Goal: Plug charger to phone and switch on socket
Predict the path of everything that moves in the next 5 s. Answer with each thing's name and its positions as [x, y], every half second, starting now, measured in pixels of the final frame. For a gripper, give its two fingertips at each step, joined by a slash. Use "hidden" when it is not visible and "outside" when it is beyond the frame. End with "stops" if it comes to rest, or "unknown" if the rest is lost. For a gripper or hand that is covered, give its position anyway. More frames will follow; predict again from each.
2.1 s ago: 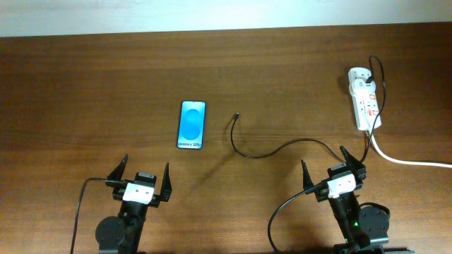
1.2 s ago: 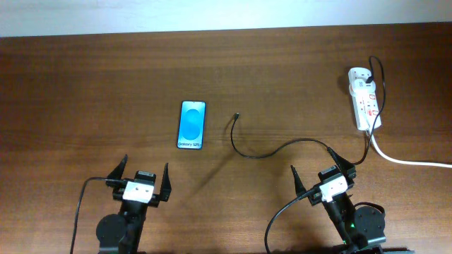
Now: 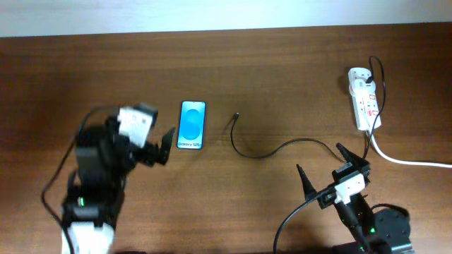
blue-screen smartphone: [191, 125] [191, 125] [191, 125] [191, 125] [191, 124] [191, 120] [201, 112] [213, 103] [215, 102] [211, 108] [211, 110]
robot's left gripper: [135, 117]/[172, 132] [149, 78]/[181, 89] [172, 95]/[202, 99] [177, 120]/[206, 121] [180, 123]/[204, 124] [180, 115]/[204, 116] [201, 123]/[221, 111] [211, 116]/[221, 92] [214, 113]/[222, 87] [207, 120]/[215, 96] [207, 121]/[216, 98]
robot's right gripper: [299, 164]/[336, 144] [286, 135]/[317, 116] [272, 134]/[297, 119] [272, 136]/[298, 121] [272, 135]/[298, 120] [272, 135]/[298, 120] [258, 118]/[282, 126] [247, 105]/[270, 116] [256, 96]/[279, 108] [217, 106]/[237, 112] [216, 109]/[223, 111]

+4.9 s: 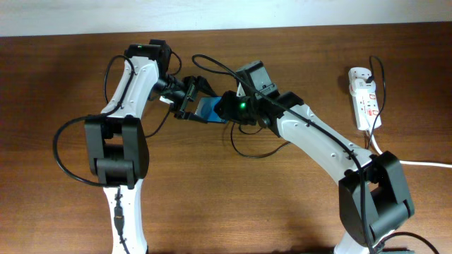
blue-screen smartphone: [211, 109] [211, 110] [220, 108] [259, 100] [286, 101] [263, 83] [241, 66] [242, 60] [241, 57] [241, 58] [229, 65]
robot's left gripper: [208, 121]/[216, 97] [207, 121]/[216, 98] [211, 106]/[211, 106] [206, 91]/[215, 84] [211, 89]/[218, 82] [221, 71]/[221, 67] [234, 70]/[239, 65] [236, 50]/[238, 47] [244, 50]/[248, 42] [248, 49]/[249, 46] [224, 42]/[225, 41]
robot's right gripper: [215, 108]/[224, 111] [217, 109]/[221, 110] [222, 109]/[222, 109] [259, 85]/[260, 85] [294, 99]/[294, 99] [258, 75]/[258, 75] [246, 74]/[246, 74] [242, 70]/[242, 70] [241, 69]/[241, 69] [236, 68]/[236, 71] [259, 57]/[260, 64]

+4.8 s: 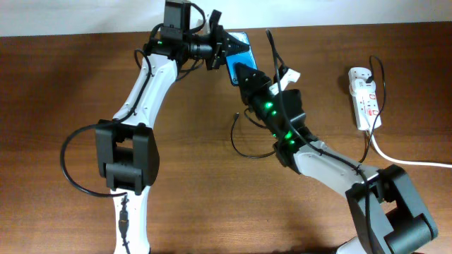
blue-screen smartphone: [242, 59] [209, 73] [182, 85] [179, 82] [183, 78] [207, 75] [224, 71] [226, 67] stops
black charger cable: [319, 142] [319, 142] [319, 142] [319, 142] [316, 141] [315, 150] [312, 152] [308, 145] stops
robot's left gripper: [246, 48]/[247, 47] [206, 63]/[207, 61] [182, 75]/[184, 75] [181, 74]/[182, 73] [186, 72]/[187, 71] [201, 63]/[201, 62] [235, 58]/[236, 57] stops
robot's right gripper: [240, 64]/[241, 70] [250, 103]/[257, 110] [241, 107]/[253, 112] [228, 119]/[234, 122] [222, 115]/[222, 115] [234, 138]/[234, 138] [228, 128]/[228, 128] [217, 119]/[217, 119] [222, 118]/[222, 118] stops

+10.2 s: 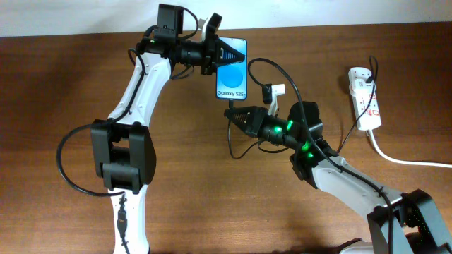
blue-screen smartphone: [232, 68] [234, 71] [226, 90] [217, 107] [213, 116] [212, 120] stops
robot's left gripper: [244, 58]/[244, 57] [246, 61]/[246, 60] [232, 88]/[233, 87] [222, 104]/[223, 104] [219, 114]/[222, 113] [214, 115]/[227, 110] [194, 116]/[210, 112] [161, 60]/[187, 55] [155, 61]/[193, 55] stops
robot's right gripper: [227, 111]/[228, 111] [235, 97]/[239, 100] [260, 105]/[267, 110] [258, 115]/[274, 117] [259, 115]/[274, 117] [259, 115]/[275, 117] [258, 113]/[275, 116] [315, 103]/[332, 110] [399, 111]/[417, 129] [390, 97]/[408, 119] [374, 98]/[399, 116]

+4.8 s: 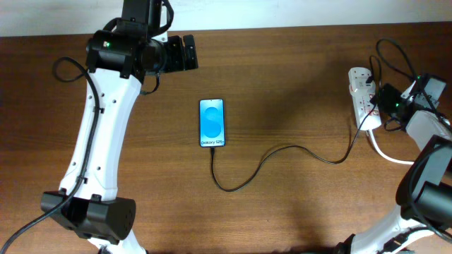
robot's left gripper: [155, 61]/[193, 55] [155, 61]/[193, 55] [155, 61]/[193, 55] [155, 61]/[193, 55] [155, 61]/[193, 55] [154, 61]/[193, 55] [154, 61]/[192, 55] [154, 61]/[192, 55] [154, 61]/[192, 55] [143, 71]/[184, 64] [107, 126]/[148, 122]
robot's right gripper: [376, 95]/[401, 113] [374, 98]/[397, 117] [372, 95]/[396, 112] [370, 96]/[394, 114] [371, 102]/[395, 121] [416, 76]/outside [370, 148]/[415, 158] [313, 151]/[352, 141] [311, 156]/[347, 149] stops

